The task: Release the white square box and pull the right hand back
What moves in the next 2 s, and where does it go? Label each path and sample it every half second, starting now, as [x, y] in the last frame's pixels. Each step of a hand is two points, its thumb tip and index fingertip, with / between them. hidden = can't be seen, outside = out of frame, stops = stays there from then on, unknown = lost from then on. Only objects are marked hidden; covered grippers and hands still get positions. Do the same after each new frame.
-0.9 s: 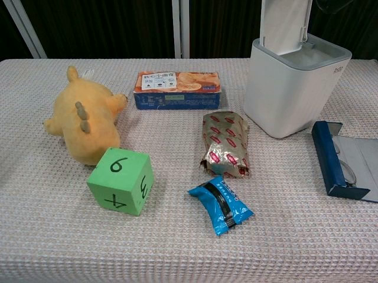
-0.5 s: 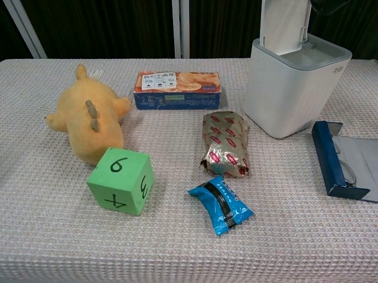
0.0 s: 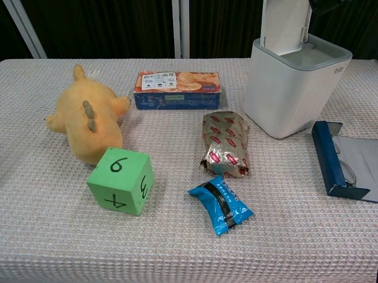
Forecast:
right robot hand: outside [338, 25]/[332, 8] [324, 55]/[303, 19] [319, 58]/[299, 22] outside

